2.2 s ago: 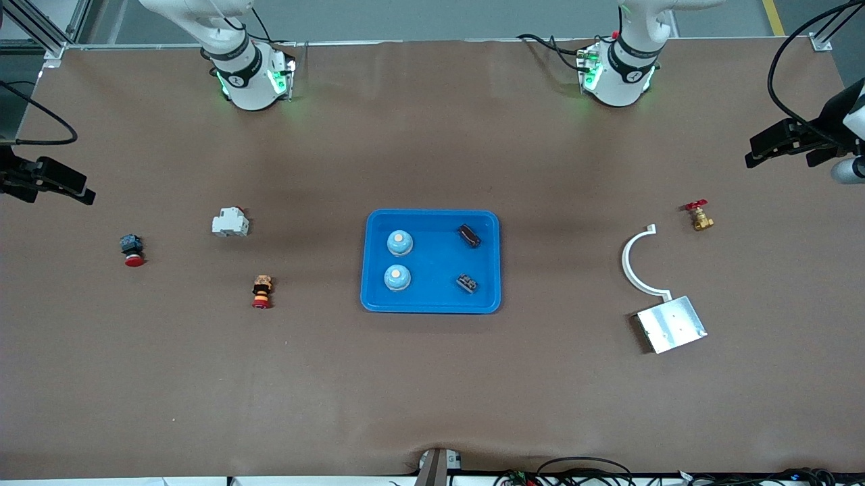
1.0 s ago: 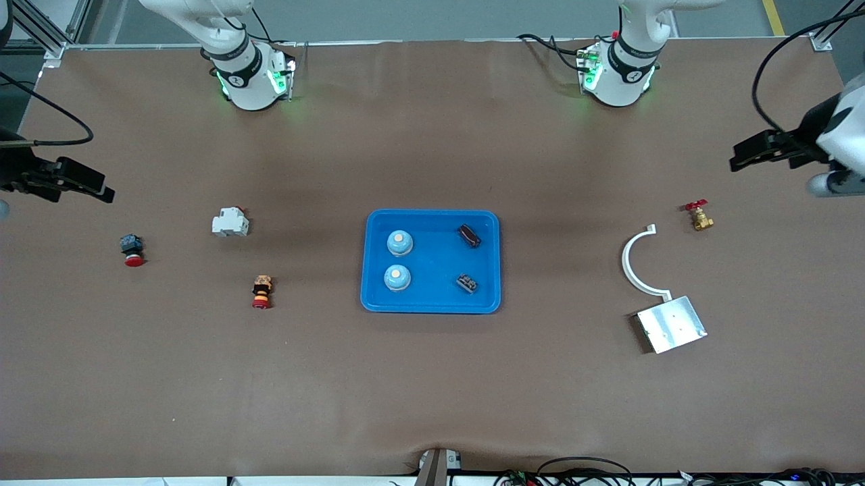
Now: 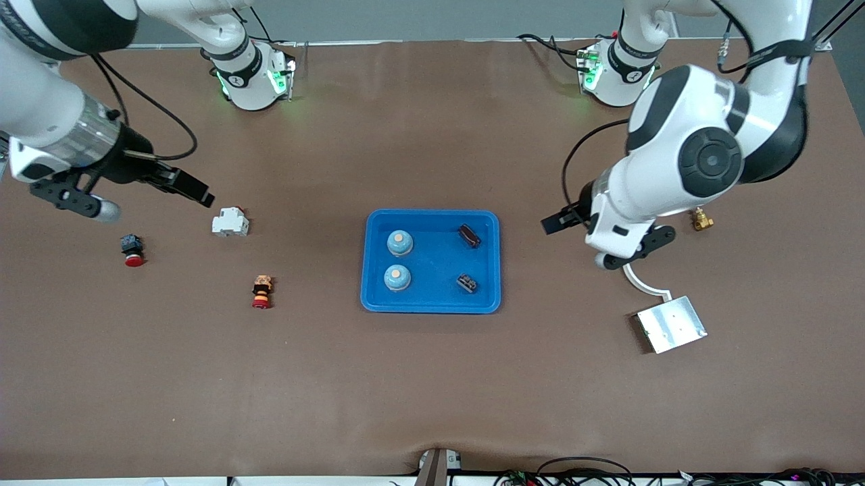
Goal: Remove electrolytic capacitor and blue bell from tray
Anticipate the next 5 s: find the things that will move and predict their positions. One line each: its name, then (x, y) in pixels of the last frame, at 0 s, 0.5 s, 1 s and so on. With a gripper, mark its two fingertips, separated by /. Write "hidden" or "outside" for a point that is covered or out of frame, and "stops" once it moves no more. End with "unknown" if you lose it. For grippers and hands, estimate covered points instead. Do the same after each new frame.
robot's left gripper: (551, 224)/(592, 205) (500, 256)/(531, 229) (471, 262)/(495, 231) (460, 258)/(476, 225) (462, 257)/(477, 225) (456, 253)/(471, 222) (454, 252)/(469, 223) (457, 255)/(472, 225) (458, 255)/(473, 226) (461, 248)/(467, 237) (459, 248)/(464, 238)
robot's right gripper: (170, 188)/(209, 202) (245, 188)/(280, 206) (317, 197)/(348, 219) (344, 218)/(372, 241) (362, 240)/(387, 264) (381, 250)/(404, 275) (383, 256)/(406, 281) (385, 262)/(408, 286) (387, 265)/(409, 289) (389, 268)/(408, 289) (393, 273)/(408, 289)

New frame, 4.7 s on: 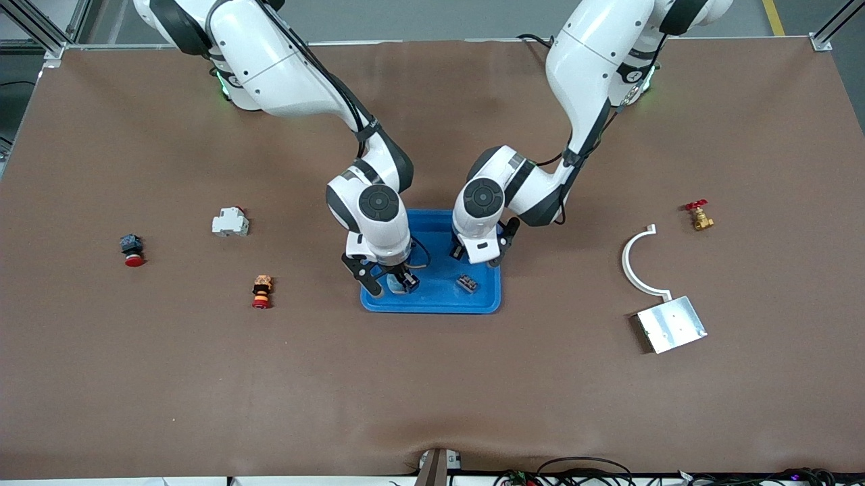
light blue bell: (397, 282) (396, 283) (389, 284) (346, 287) (288, 283) (245, 267) (201, 251) (179, 238) (166, 227) stops
dark brown electrolytic capacitor: hidden hidden (483, 230) (550, 203) (622, 190) (650, 206) (677, 222) (682, 237) (678, 252) (673, 256) (669, 257)
robot's left gripper: (460, 247)/(465, 237) (458, 246)/(463, 237) (483, 228)/(491, 219) (550, 204)/(560, 195) (619, 190)/(631, 185) (665, 198)/(678, 195) (676, 223)/(689, 220) (679, 242)/(690, 239) (673, 257)/(684, 255) (668, 260)/(679, 257) (664, 258)/(674, 256)
robot's right gripper: (392, 272)/(407, 288) (394, 274)/(409, 291) (383, 273)/(400, 290) (337, 277)/(357, 293) (275, 275)/(299, 288) (222, 259)/(248, 269) (184, 245)/(210, 251) (158, 232)/(184, 235) (153, 225)/(178, 227) stops

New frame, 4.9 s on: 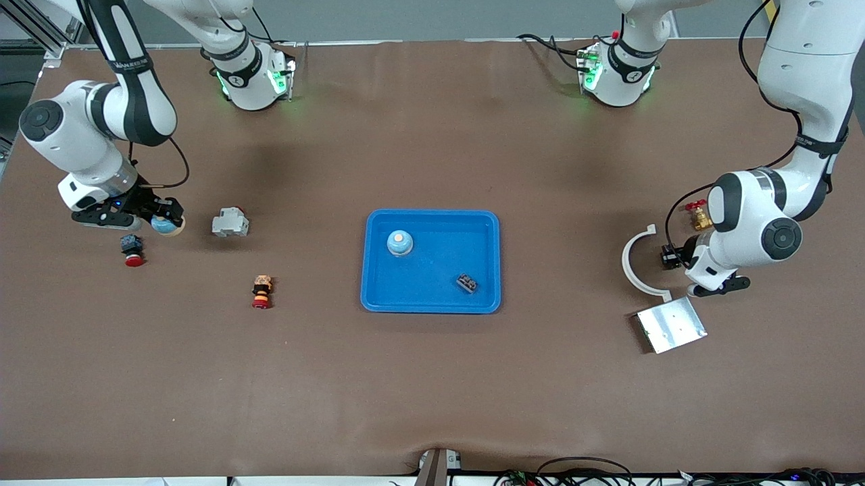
light blue bell: (168, 223) (169, 220) (176, 227) (180, 228) (184, 229) (182, 228) (182, 228) hidden hidden hidden hidden
robot's left gripper: (664, 258)/(675, 256) (664, 258)/(674, 256) (659, 259)/(678, 255) (657, 263)/(690, 256) (666, 268)/(701, 259) (667, 273)/(703, 259) (638, 277)/(671, 254) (594, 275)/(625, 246) (536, 291)/(562, 259) (489, 300)/(510, 268) (472, 298)/(493, 268)
robot's right gripper: (155, 221)/(178, 223) (158, 219)/(180, 221) (164, 225)/(185, 227) (172, 227)/(192, 229) (172, 227)/(192, 229) (164, 227)/(194, 229) (163, 236)/(194, 238) (177, 249)/(208, 251) (208, 250)/(239, 254) (237, 234)/(268, 242) (281, 211)/(310, 226)

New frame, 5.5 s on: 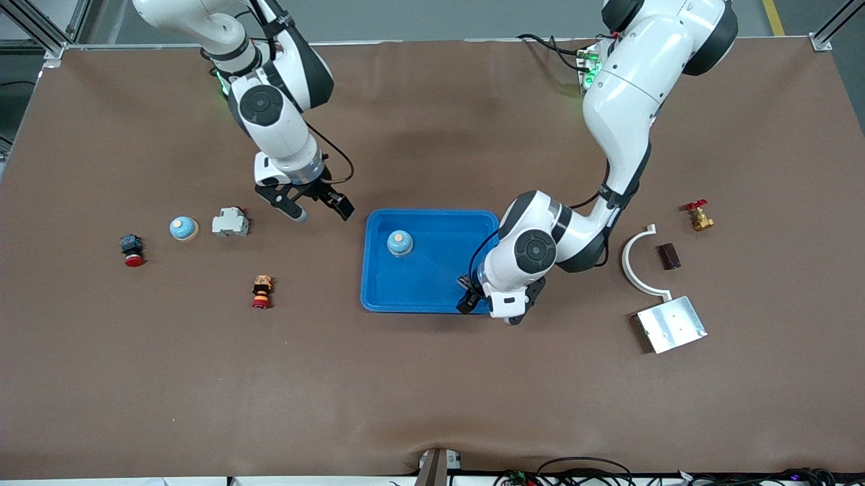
light blue bell: (400, 243) (400, 243) (400, 243) (400, 243) (399, 244) (398, 244) (397, 247) (390, 253) (356, 263) (304, 265) (248, 267)
black capacitor with grey stripe: (466, 283) (466, 283) (466, 283) (466, 284) (466, 285) (465, 286) (468, 284) (481, 277) (527, 252) (586, 228) (617, 239)
robot's left gripper: (462, 304)/(482, 275) (457, 299)/(477, 271) (455, 297)/(474, 269) (456, 296)/(475, 268) (456, 295)/(474, 270) (459, 289)/(466, 279) (460, 285)/(467, 275) (478, 273)/(487, 262) (530, 244)/(542, 236) (594, 225)/(609, 221) (623, 240)/(637, 238)
robot's right gripper: (319, 198)/(347, 216) (358, 202)/(384, 223) (375, 213)/(400, 234) (383, 225)/(407, 246) (385, 230)/(409, 251) (389, 234)/(406, 249) (392, 236)/(408, 250) (386, 243)/(402, 258) (346, 255)/(365, 270) (294, 255)/(315, 267) (239, 260)/(262, 269)

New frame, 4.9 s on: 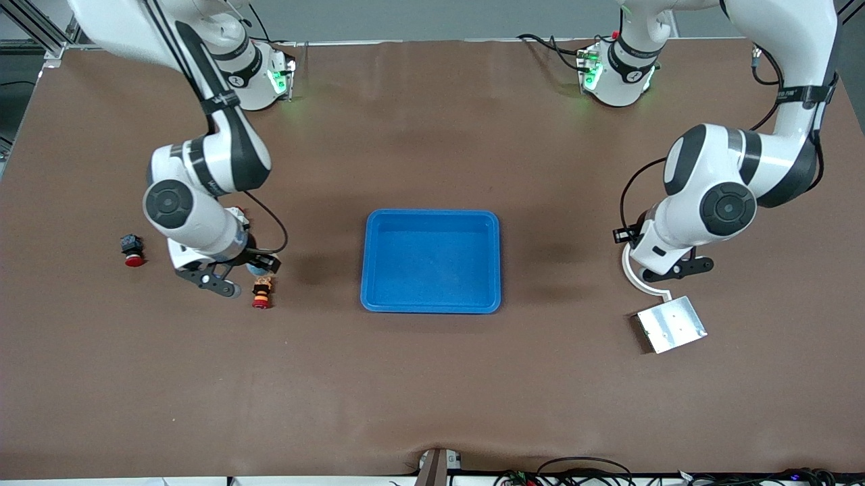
light blue bell: (259, 266) (223, 271) (200, 276) (199, 278) (204, 281) (206, 286) (207, 290) stops
black capacitor with grey stripe: (622, 235) (607, 251) (601, 260) (599, 267) (598, 272) (599, 273) (604, 274) (607, 273) stops
robot's left gripper: (624, 236)/(638, 233) (609, 251)/(622, 249) (605, 260)/(618, 258) (606, 266)/(618, 264) (602, 271)/(615, 269) (599, 273)/(618, 270) (596, 277)/(632, 271) (617, 267)/(655, 259) (661, 235)/(703, 231) (706, 186)/(753, 184) (743, 144)/(797, 140)
robot's right gripper: (251, 258)/(274, 268) (212, 268)/(235, 274) (184, 272)/(207, 277) (188, 275)/(210, 280) (192, 277)/(214, 282) (193, 284)/(215, 289) (195, 289)/(216, 293) (197, 289)/(218, 294) (198, 289)/(222, 294) (193, 290)/(224, 297) (186, 291)/(219, 298)

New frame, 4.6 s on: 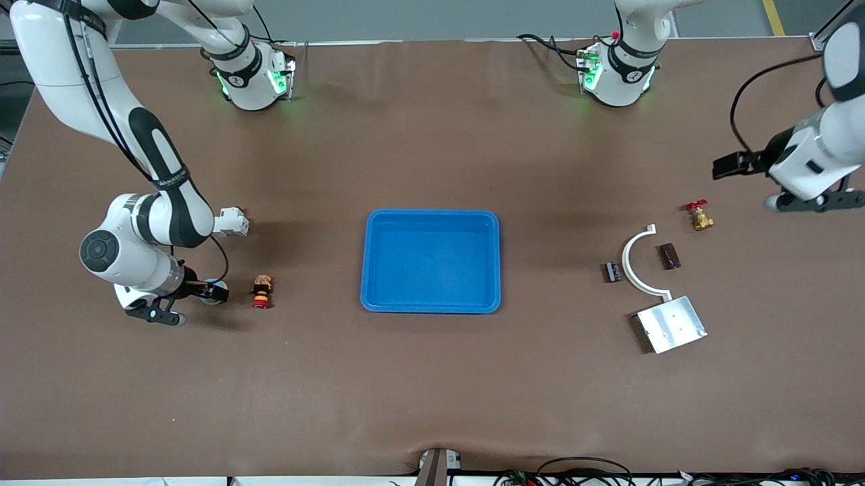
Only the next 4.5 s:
robot's left gripper: (714, 177)/(762, 174) (750, 141)/(807, 137) (730, 152)/(786, 152) (728, 157)/(784, 158) (721, 156)/(778, 158) (724, 156)/(781, 158) (739, 149)/(798, 150) (746, 146)/(805, 144) (740, 143)/(798, 141) (738, 142)/(795, 140)
robot's right gripper: (192, 291)/(224, 298) (183, 289)/(217, 296) (157, 284)/(194, 289) (115, 279)/(158, 283) (87, 264)/(134, 267) (65, 237)/(115, 241) (44, 210)/(98, 214) (50, 195)/(102, 198) (46, 182)/(98, 184) (33, 175)/(88, 176)

